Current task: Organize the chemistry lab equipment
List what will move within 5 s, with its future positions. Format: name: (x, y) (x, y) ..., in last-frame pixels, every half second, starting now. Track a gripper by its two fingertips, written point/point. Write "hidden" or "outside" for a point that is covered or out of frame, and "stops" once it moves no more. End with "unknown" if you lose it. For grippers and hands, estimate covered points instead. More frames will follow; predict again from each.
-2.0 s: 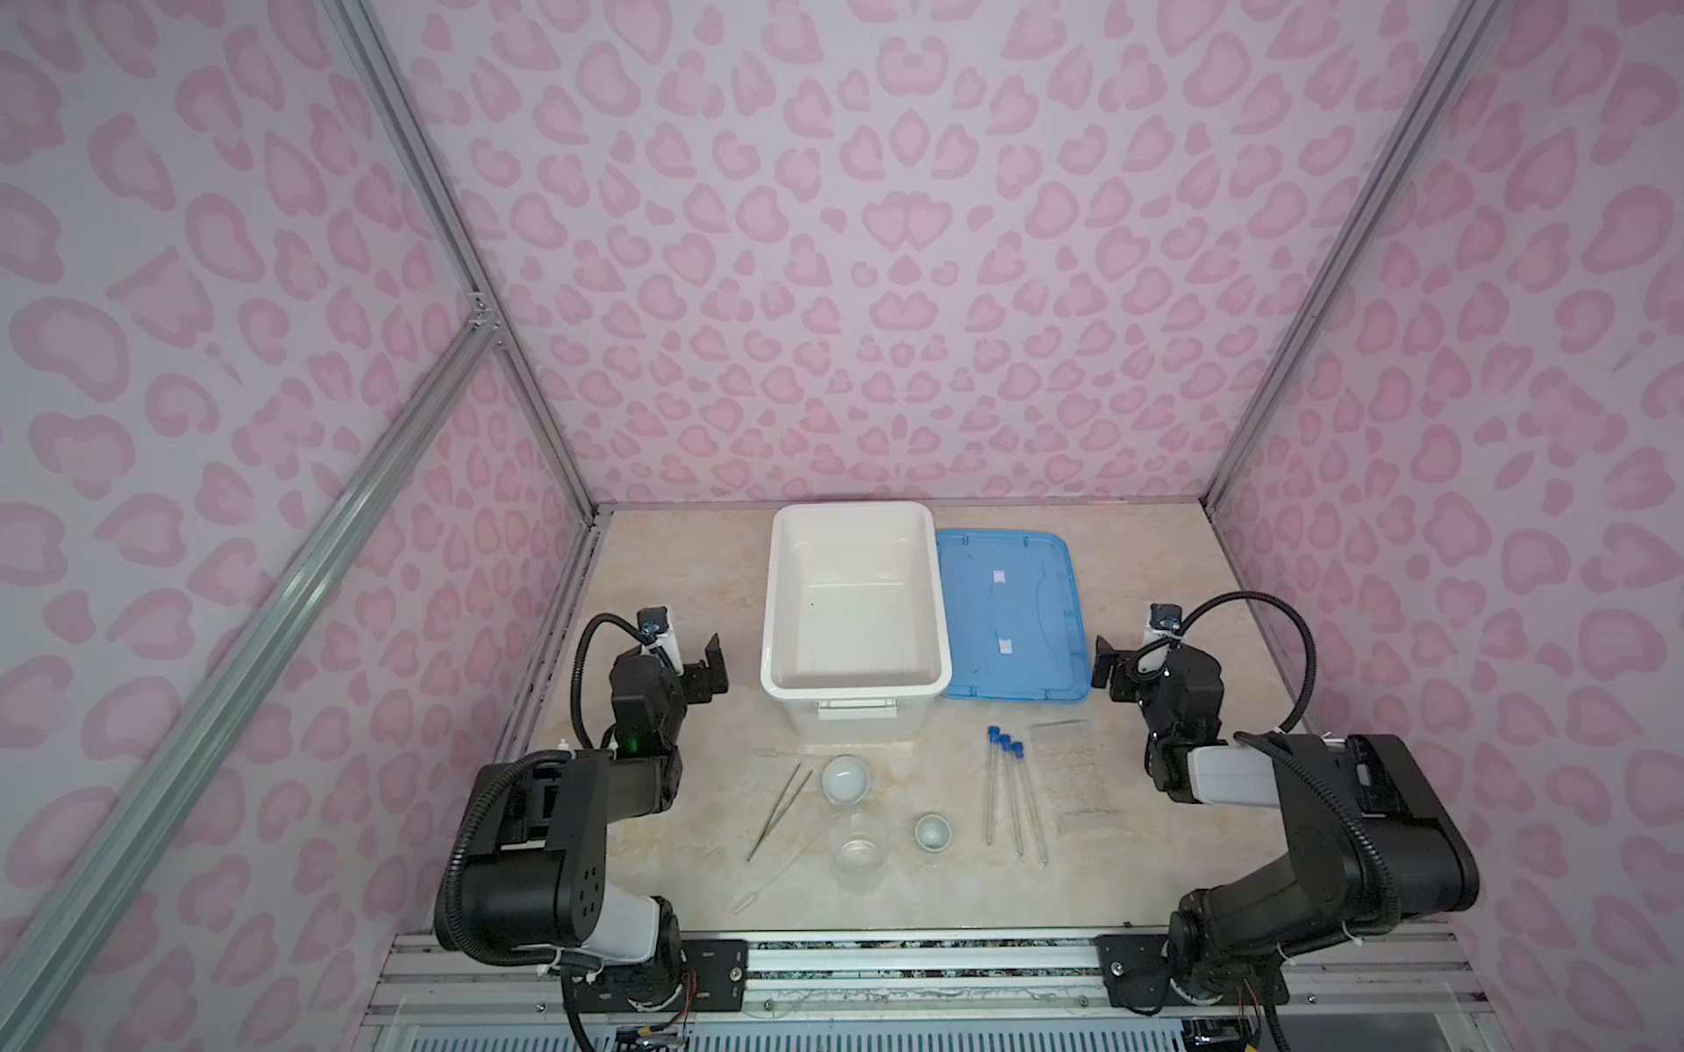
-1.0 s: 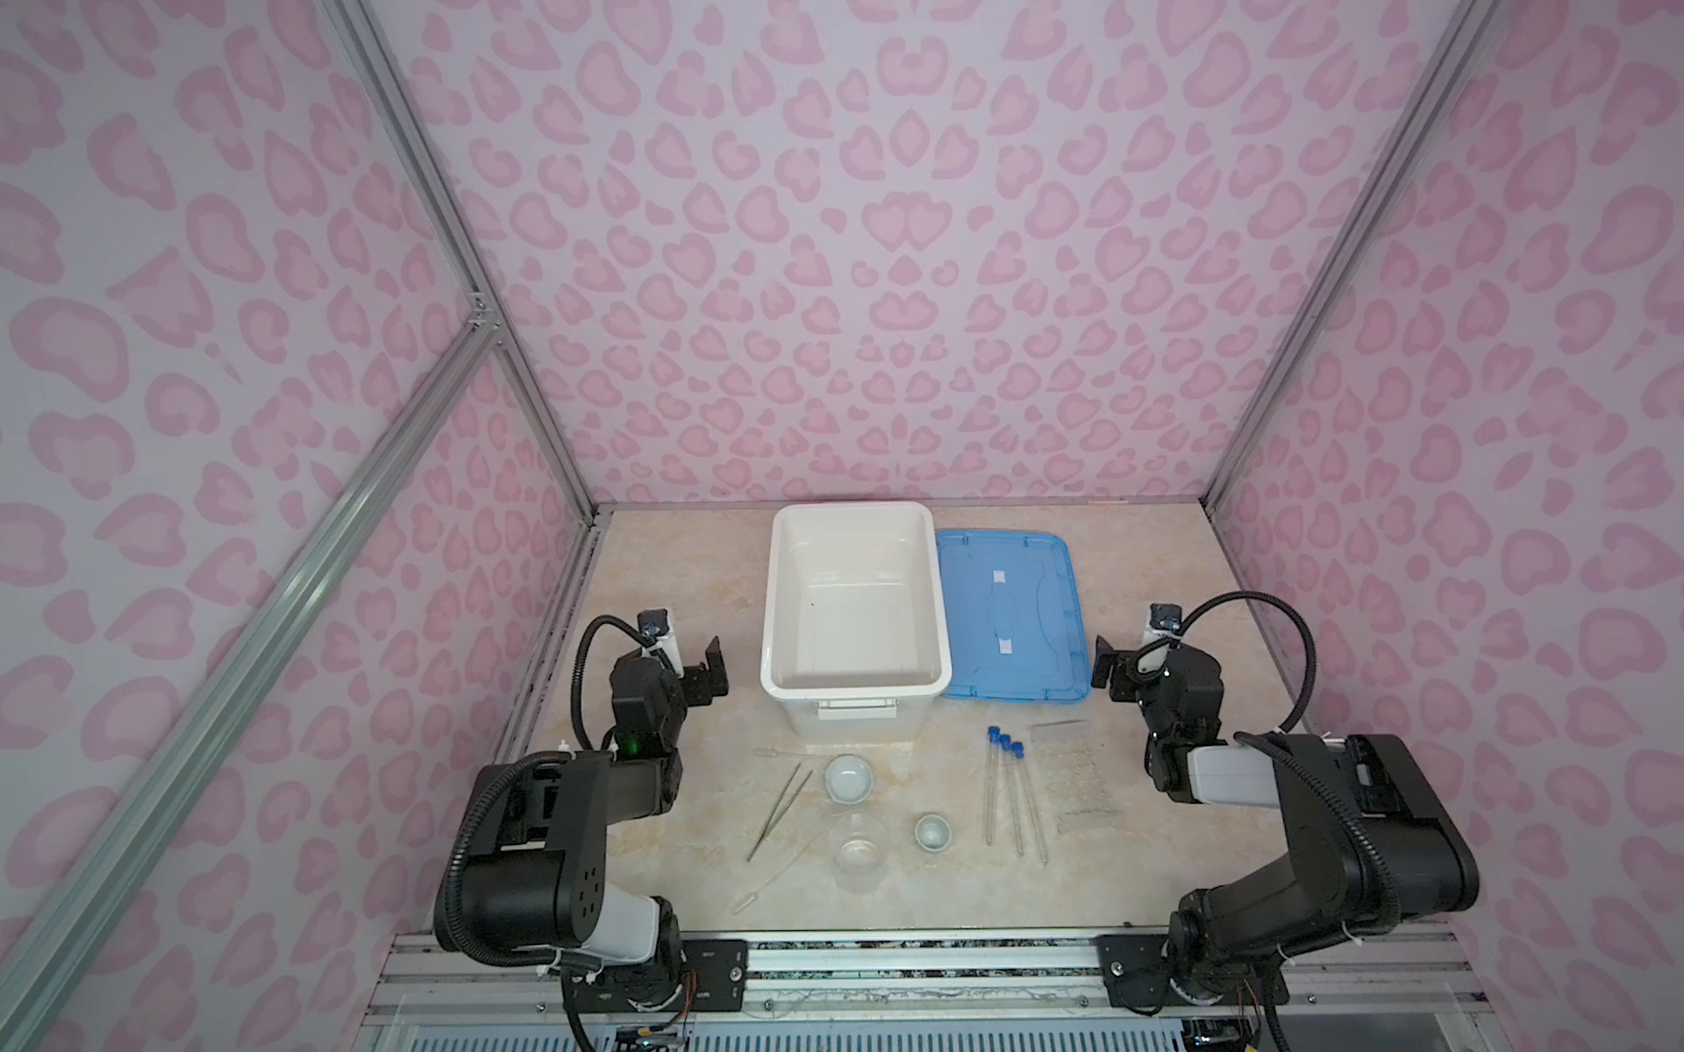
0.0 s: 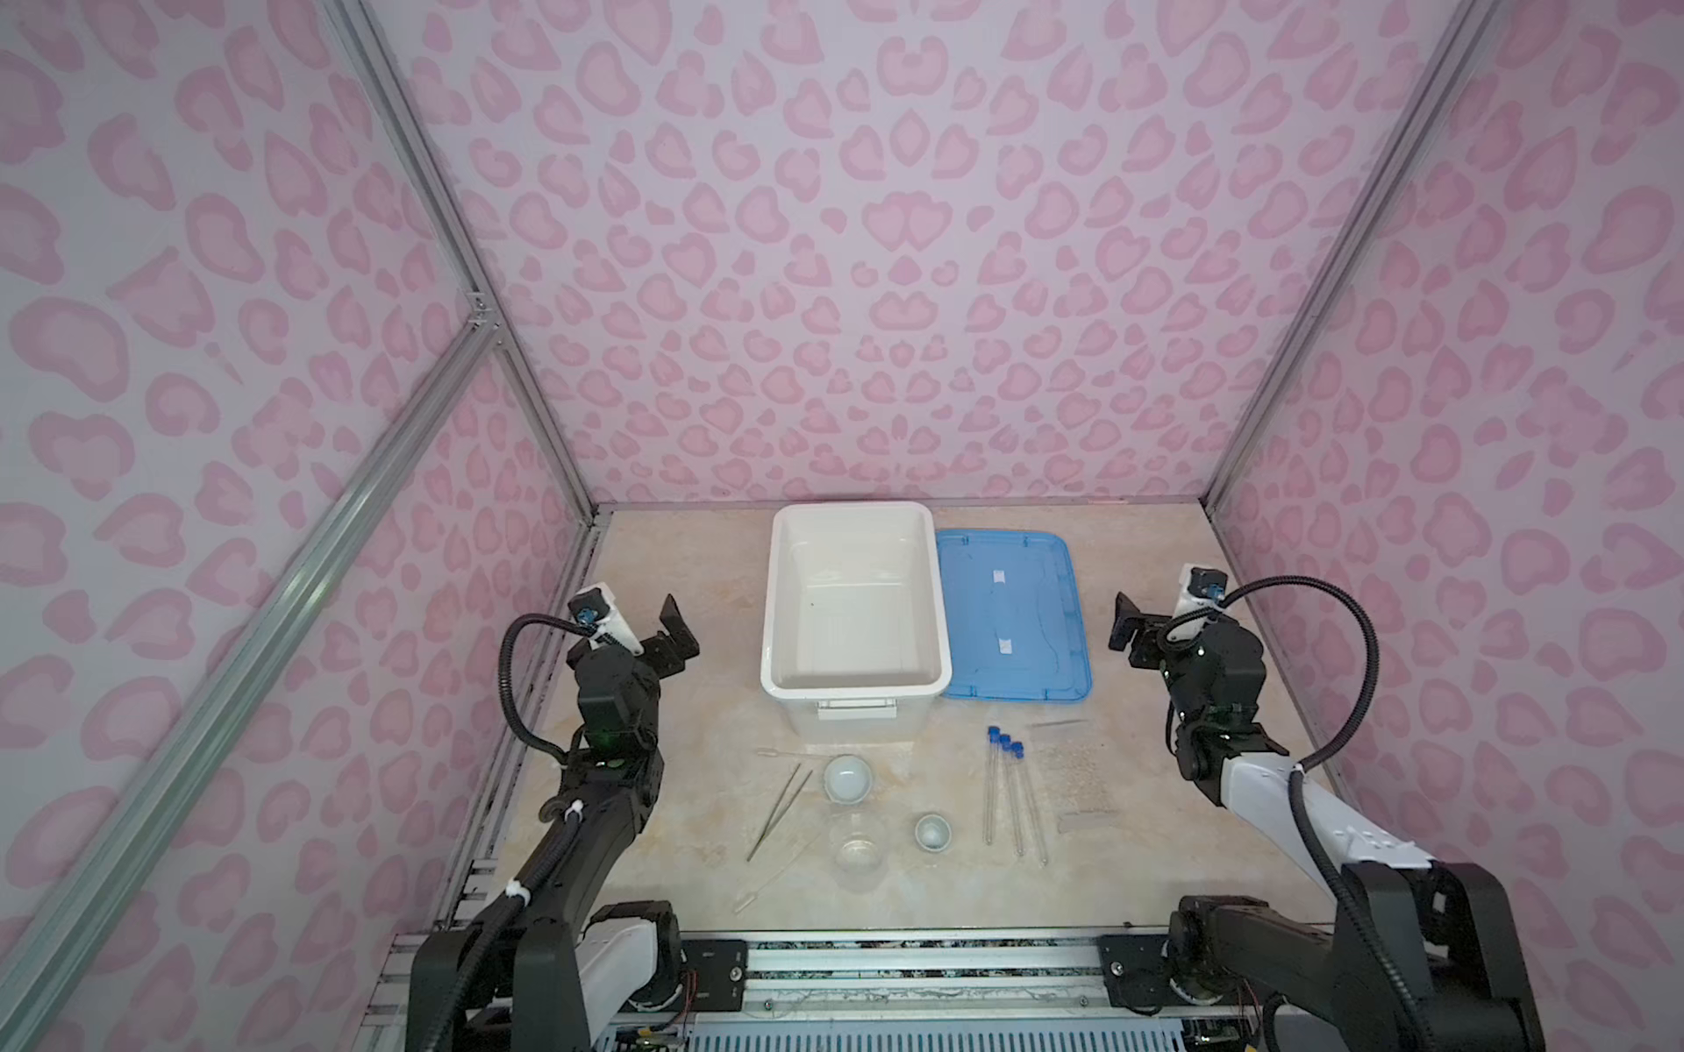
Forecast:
blue-capped test tube: (989, 784) (989, 784) (989, 784) (989, 784) (989, 784) (988, 784) hidden hidden (1022, 725) stops
robot's left gripper: (606, 623)/(671, 600) (736, 588)/(799, 579) (969, 725)/(1018, 749) (1000, 782)/(1030, 798) (984, 792)/(1009, 803) (979, 797)/(996, 804) (981, 793)/(994, 797) (975, 780)/(985, 784) (1001, 756)/(1011, 762) (1014, 755)/(1024, 761) (1015, 753)/(1024, 759)
robot's right gripper: (1121, 597)/(1192, 604) (1091, 606)/(1147, 616) (1087, 662)/(1143, 675) (1084, 692)/(1139, 707) (1084, 697)/(1140, 712) (1085, 698)/(1141, 712) (1086, 698)/(1142, 712) (1083, 695)/(1138, 710) (1057, 675)/(1096, 682) (1031, 693)/(1050, 696) (1034, 694)/(1041, 695)

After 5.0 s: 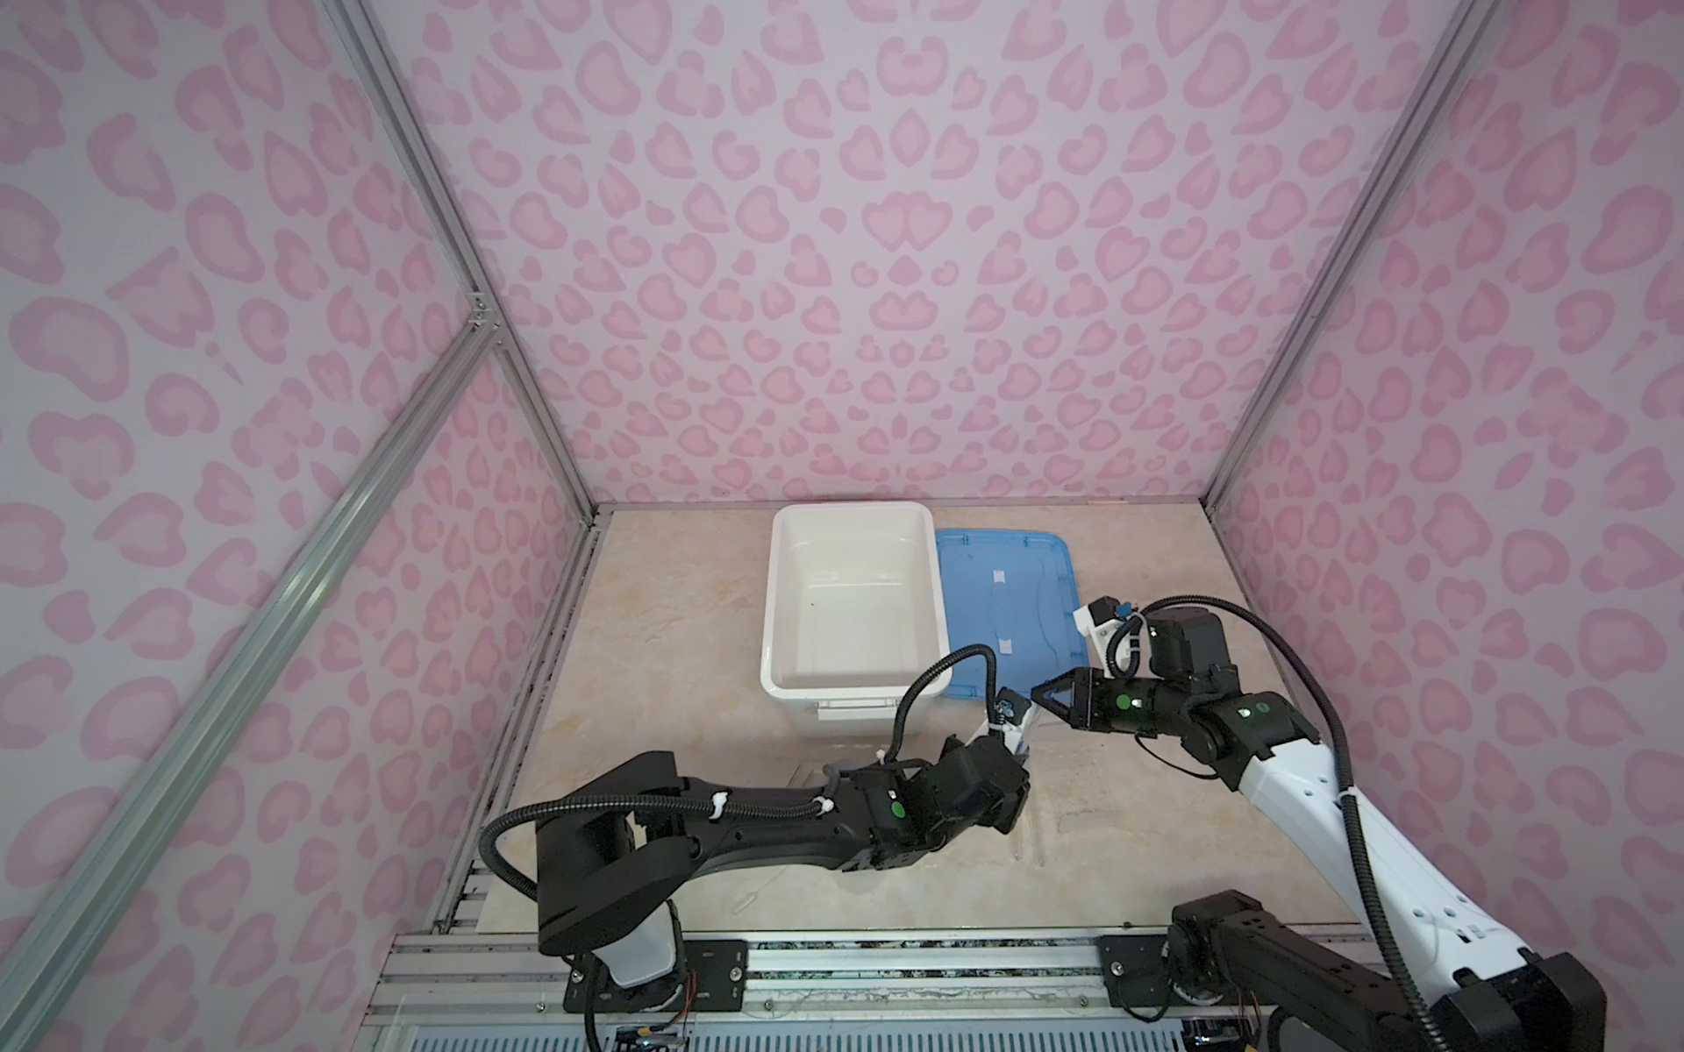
blue-capped test tube: (1026, 723) (1060, 708) (1102, 691) (1112, 698) (1106, 705) stops
robot's left gripper: (1015, 753)/(1024, 759) (1008, 716)/(1079, 753) (1020, 739)/(1089, 763) (1013, 747)/(1082, 766) (1011, 750)/(1078, 769) (1000, 747)/(1067, 764) (994, 745)/(1060, 761) (988, 739)/(1056, 757) (990, 752)/(1053, 775) (987, 794)/(1029, 813) (987, 803)/(1019, 818)
robot's right gripper: (1034, 694)/(1041, 695) (1073, 674)/(1082, 674) (1105, 664)/(1116, 664) (1114, 677)/(1126, 677) (1109, 684)/(1121, 684) (1101, 688)/(1112, 689) (1095, 684)/(1112, 685) (1088, 665)/(1165, 676) (1077, 664)/(1141, 666) (1077, 682)/(1140, 682) (1076, 699)/(1139, 698)

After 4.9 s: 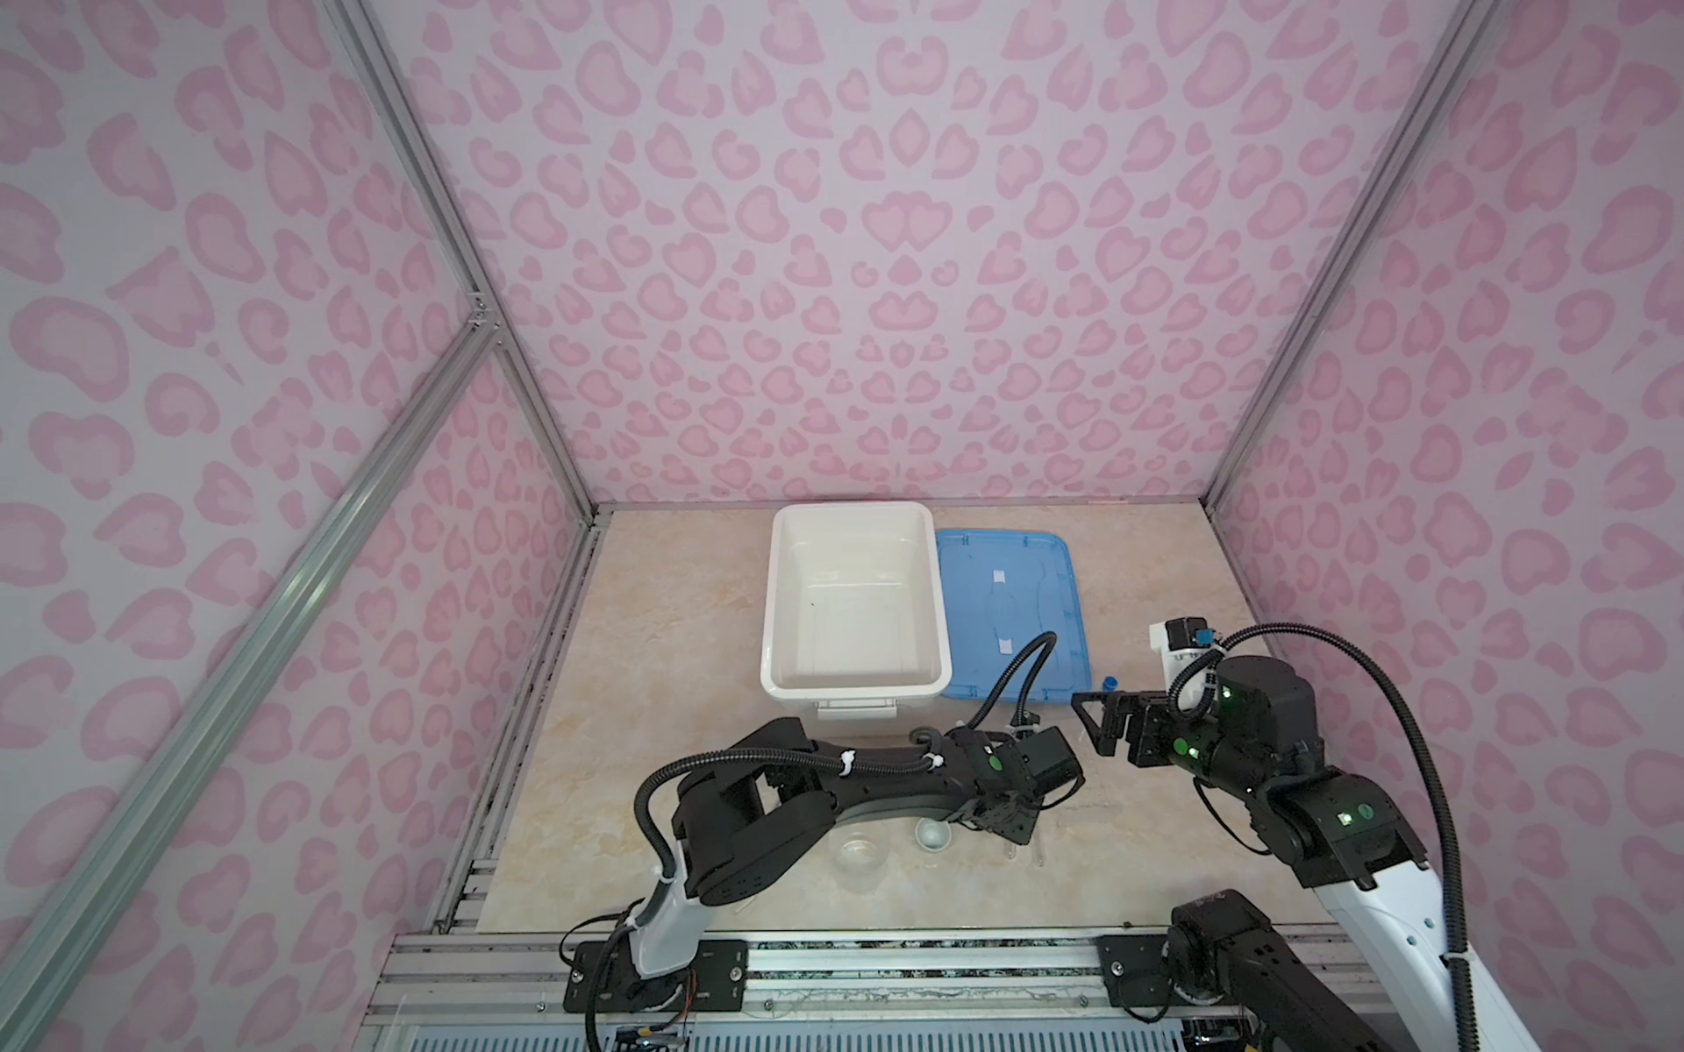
blue-capped test tube: (1010, 794) (1008, 794) (996, 785) (1006, 753) (1018, 721) (1022, 717) (1026, 713) (1028, 713) (1067, 717) (1122, 724) (1140, 729)
robot's left gripper: (987, 801)/(1020, 817) (986, 804)/(1008, 815) (982, 800)/(992, 804) (981, 785)/(989, 788) (1007, 753)/(1016, 757) (1020, 749)/(1028, 754) (1021, 748)/(1029, 753) (1019, 747)/(1030, 754) (997, 733)/(1064, 769) (997, 751)/(1062, 774) (1001, 756)/(1066, 778)
robot's right gripper: (1075, 698)/(1138, 697) (1081, 699)/(1146, 699) (1079, 700)/(1144, 701) (1086, 689)/(1148, 695) (1079, 670)/(1125, 676) (1027, 678)/(1057, 678) (1028, 679)/(1044, 680) (1033, 679)/(1040, 679) (1063, 685)/(1072, 684) (1113, 701)/(1124, 701) (1144, 699)/(1155, 700)

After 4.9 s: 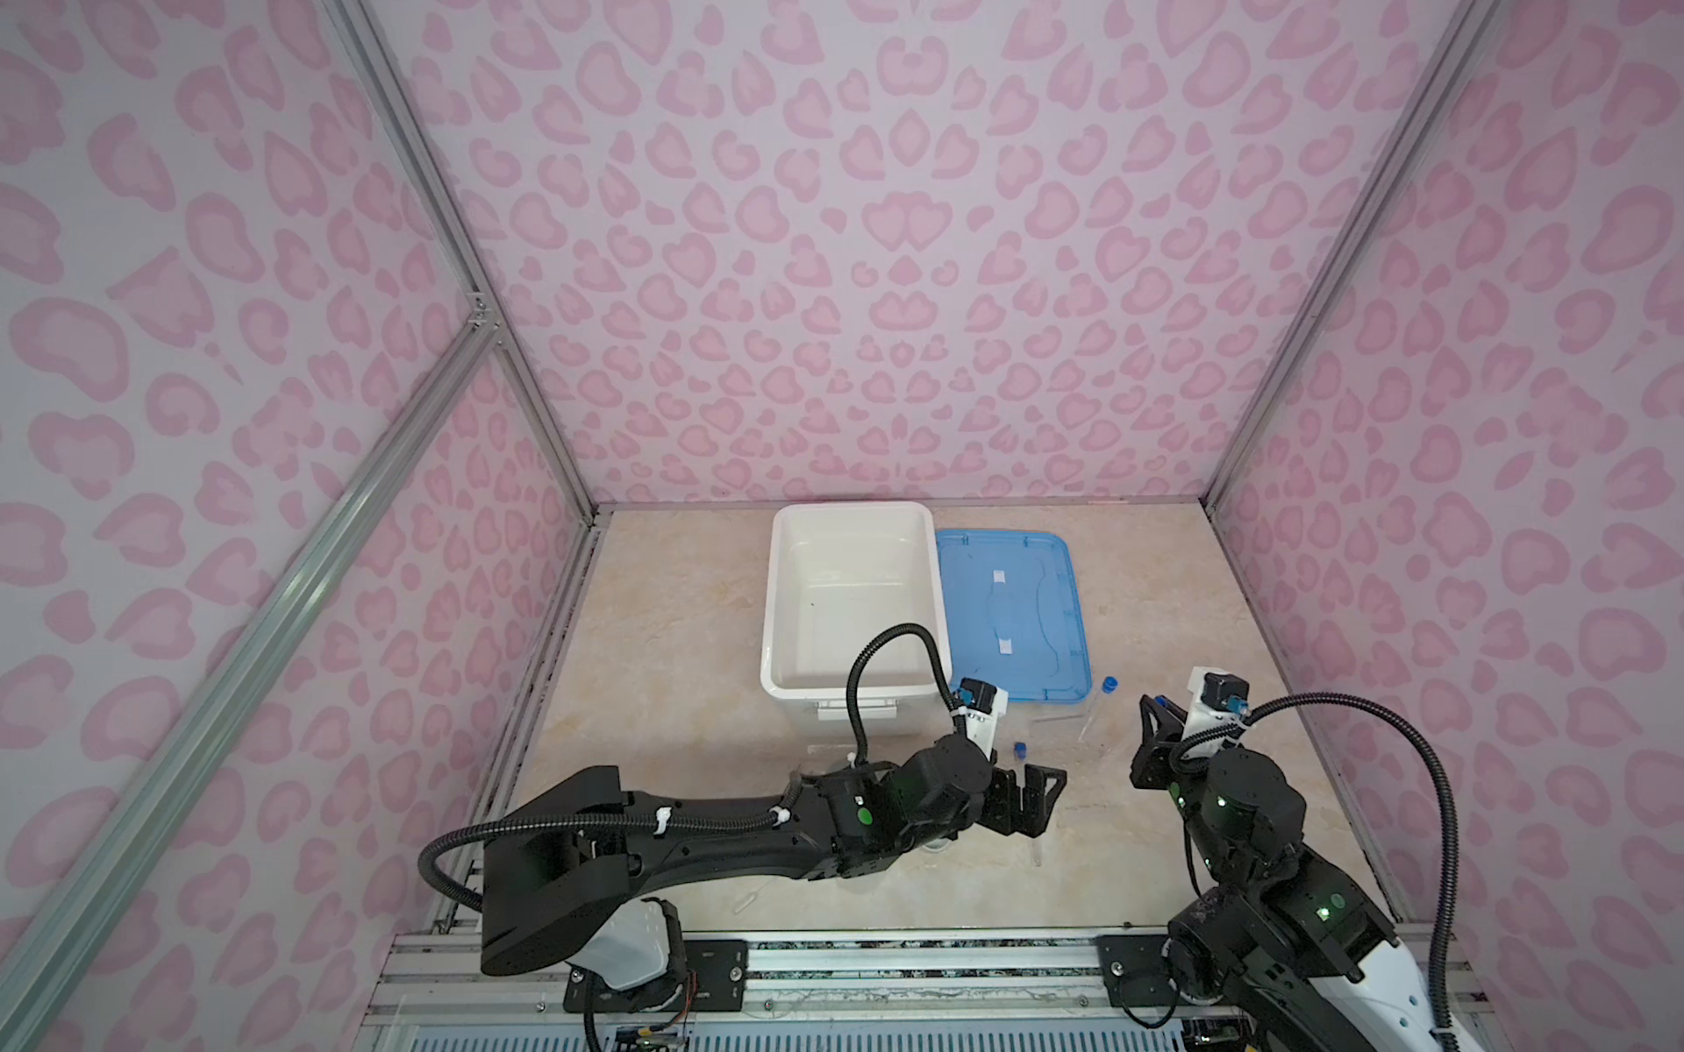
blue-capped test tube: (1142, 729) (1129, 732) (1114, 736) stops
blue-capped test tube: (1031, 802) (1031, 802) (1031, 802) (1031, 802) (1031, 802) (1031, 802) (1031, 802) (1016, 800) (999, 800) (1000, 764) (1008, 733)
robot's left gripper: (999, 756)/(1065, 778) (1007, 757)/(1072, 780) (1008, 756)/(1074, 778) (1005, 755)/(1070, 776) (1001, 757)/(1065, 774) (1011, 770)/(1056, 785) (1013, 785)/(1050, 799) (1001, 792)/(1022, 801) (981, 812)/(991, 817) (985, 797)/(995, 801) (1014, 754)/(1024, 759)
robot's right gripper: (1144, 699)/(1155, 700) (1135, 700)/(1146, 701) (1124, 708)/(1135, 708) (1114, 707)/(1138, 711) (1111, 685)/(1185, 699) (1132, 648)/(1209, 664) (1133, 654)/(1211, 669) (1135, 655)/(1214, 670) (1128, 659)/(1206, 673) (1125, 649)/(1198, 663) (1087, 629)/(1133, 642)

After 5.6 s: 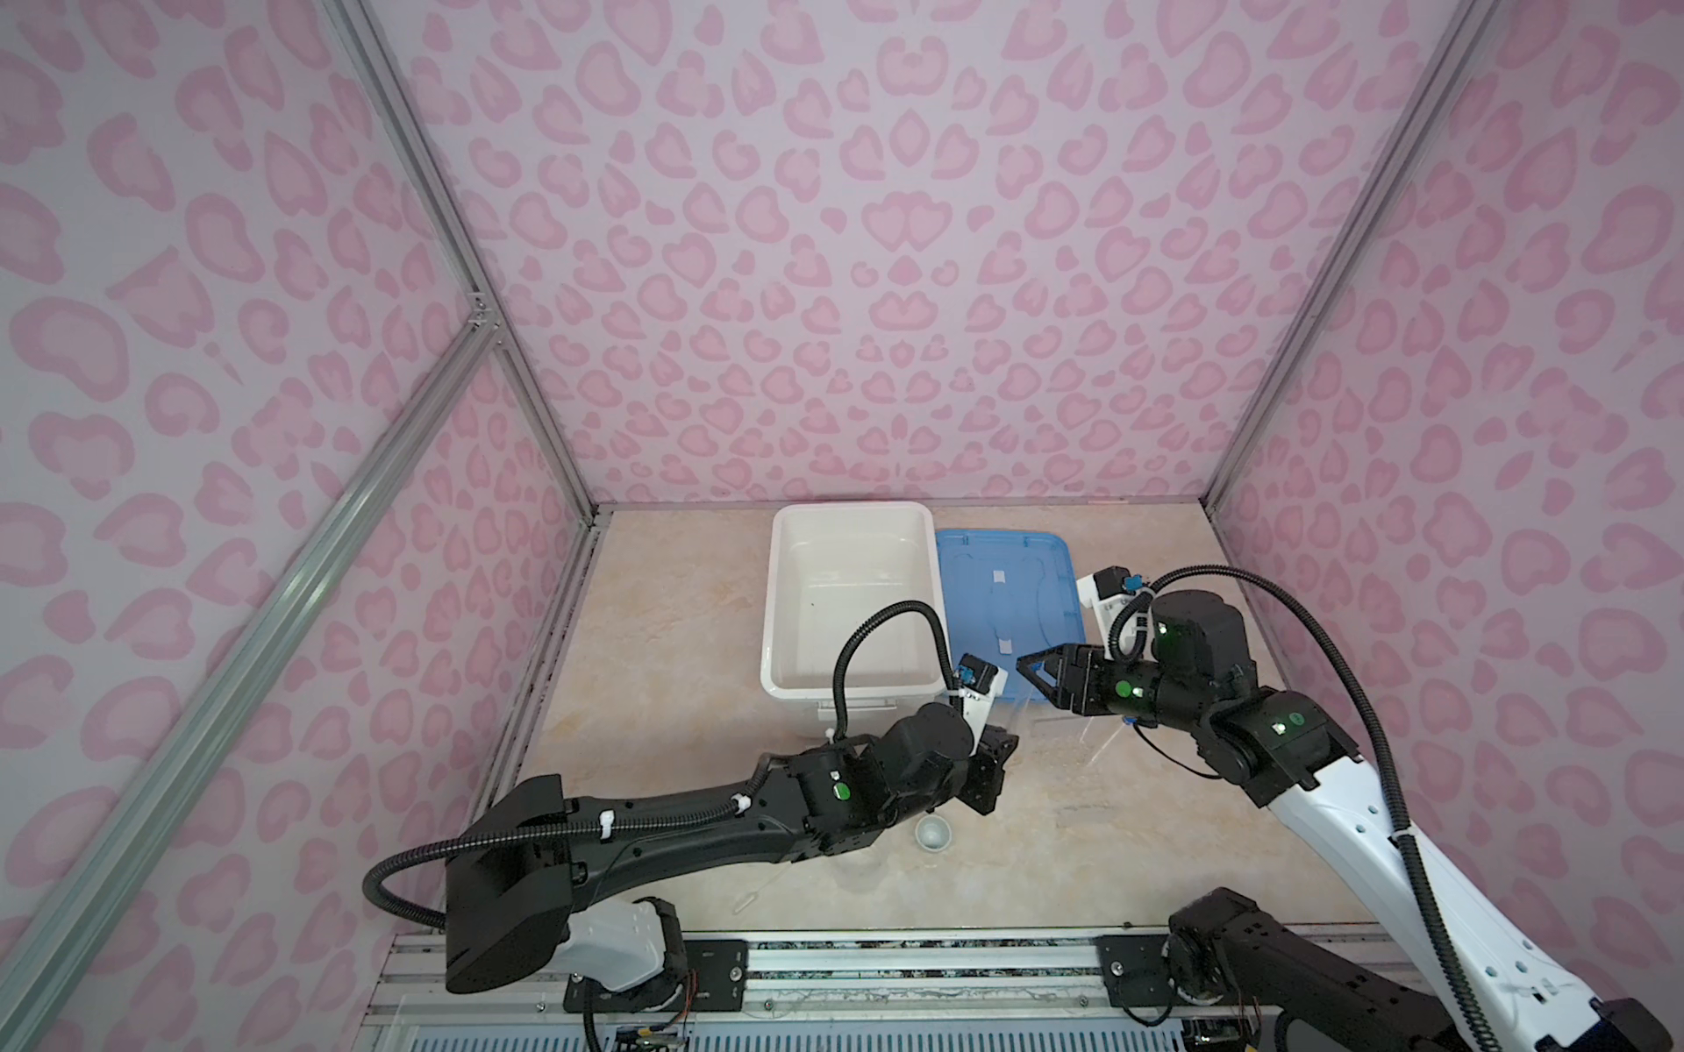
blue-capped test tube: (1018, 707) (1024, 709) (1046, 713) (1089, 732) (1145, 743) (1143, 748) (1129, 752) (1117, 756) stops
robot's left gripper: (1007, 735)/(1017, 741) (1008, 736)/(1018, 742) (987, 721)/(1044, 754) (1001, 722)/(1066, 755) (1007, 732)/(1071, 763) (1016, 746)/(1080, 777) (1017, 745)/(1081, 777) (1016, 744)/(1080, 775) (1015, 745)/(1079, 775) (1029, 726)/(1099, 765) (866, 609)/(941, 617)
robot's right gripper: (1019, 663)/(1045, 664) (1019, 664)/(1031, 665) (1038, 669)/(1046, 668) (1097, 702)/(1107, 700) (1151, 714)/(1163, 715) (1151, 721)/(1163, 722) (1141, 726)/(1152, 728) (1135, 728)/(1148, 730) (1125, 728)/(1159, 734) (1145, 701)/(1220, 720) (1105, 640)/(1189, 639)

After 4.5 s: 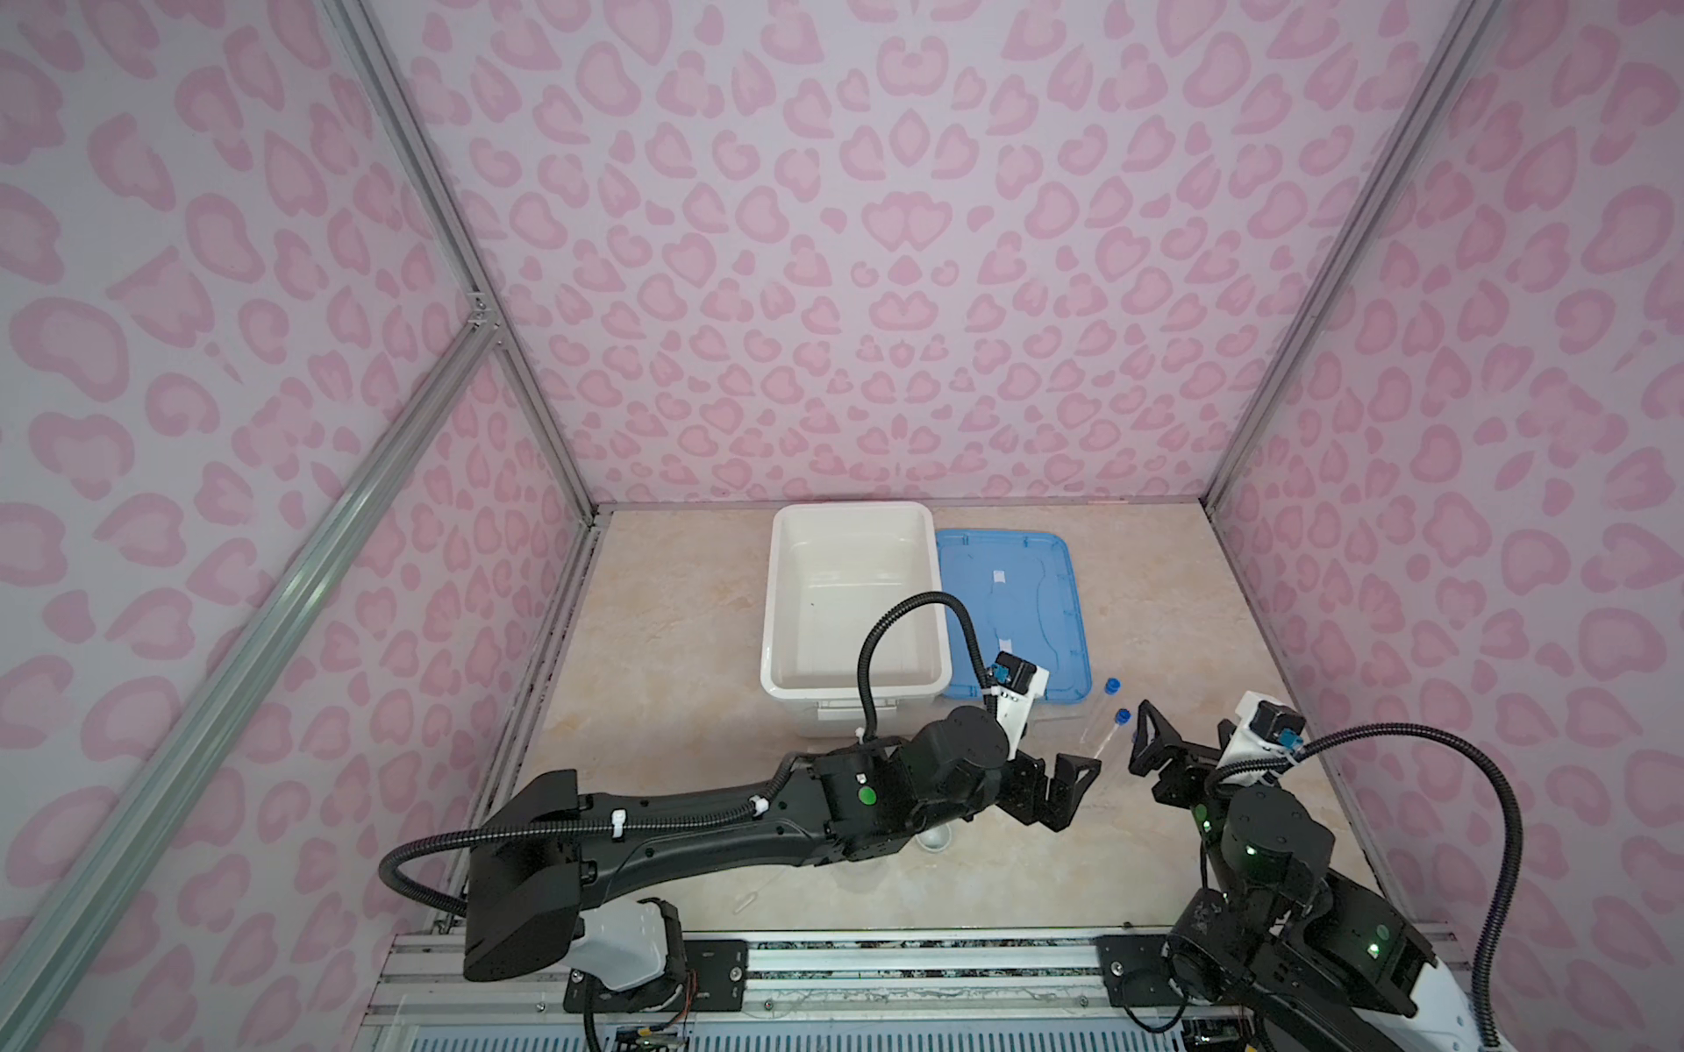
white plastic bin: (855, 615) (855, 615) (855, 615) (851, 614) (831, 619) (816, 626) (816, 626) (817, 629) (819, 635) stops
robot's left gripper: (1030, 729)/(1099, 767) (883, 616)/(958, 626) (751, 596)/(804, 588) (762, 584)/(786, 581) (729, 602)/(738, 598) (711, 655)/(746, 627) (687, 541)/(745, 536) (705, 514)/(752, 522) (721, 522)/(761, 532) (734, 523)/(776, 534) (742, 542)/(778, 555)
robot's right gripper: (1143, 704)/(1218, 722) (1112, 644)/(1196, 646) (1001, 615)/(1077, 590) (1005, 632)/(1077, 611) (997, 637)/(1065, 617) (993, 635)/(1060, 616) (978, 635)/(1043, 610) (959, 653)/(1019, 623) stops

